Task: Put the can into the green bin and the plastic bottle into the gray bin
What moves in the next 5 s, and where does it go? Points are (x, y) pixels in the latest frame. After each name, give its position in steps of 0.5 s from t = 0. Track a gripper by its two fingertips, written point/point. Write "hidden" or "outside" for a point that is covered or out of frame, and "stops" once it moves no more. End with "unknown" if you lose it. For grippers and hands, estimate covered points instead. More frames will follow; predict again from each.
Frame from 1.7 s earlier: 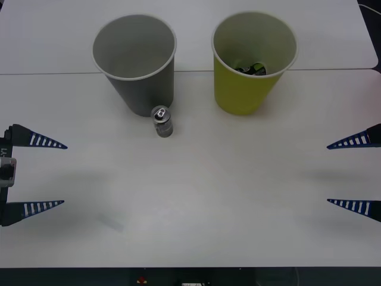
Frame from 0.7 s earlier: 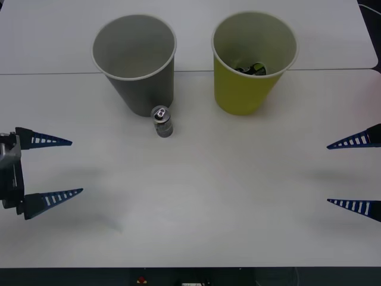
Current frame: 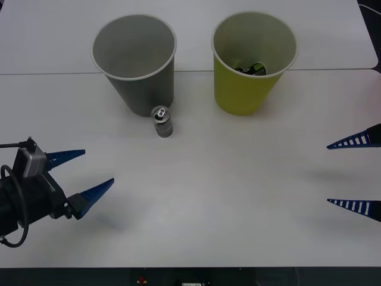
robot's left gripper: (110, 181)/(83, 153) (131, 169)/(100, 155) (141, 162)/(105, 152) (150, 155)/(112, 149) (164, 145)/(130, 140) (174, 136)/(140, 131) (181, 129)/(148, 124) (183, 122)/(150, 118) (183, 119)/(154, 115) (170, 117)/(166, 117) (168, 124)/(167, 123)

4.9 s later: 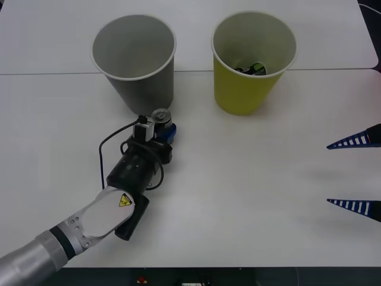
silver and black Pepsi can: (163, 126) (149, 136) (136, 146) (126, 152) (129, 132) (140, 102) (182, 66) (223, 34) (242, 24) (250, 35) (247, 73)
robot's left gripper: (168, 122)/(166, 121) (168, 140)/(166, 139) (147, 154)/(146, 152) (138, 152)/(136, 150) (137, 138)/(136, 136) (145, 107)/(143, 105) (187, 69)/(185, 67) (227, 36)/(225, 34) (250, 19)/(248, 17) (253, 26)/(249, 22) (277, 41)/(251, 8)

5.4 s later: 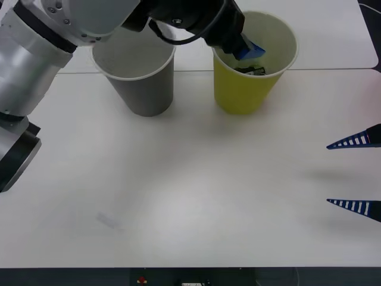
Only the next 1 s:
robot's left gripper: (259, 47)/(235, 9) (204, 77)/(186, 35) (140, 114)/(131, 68)

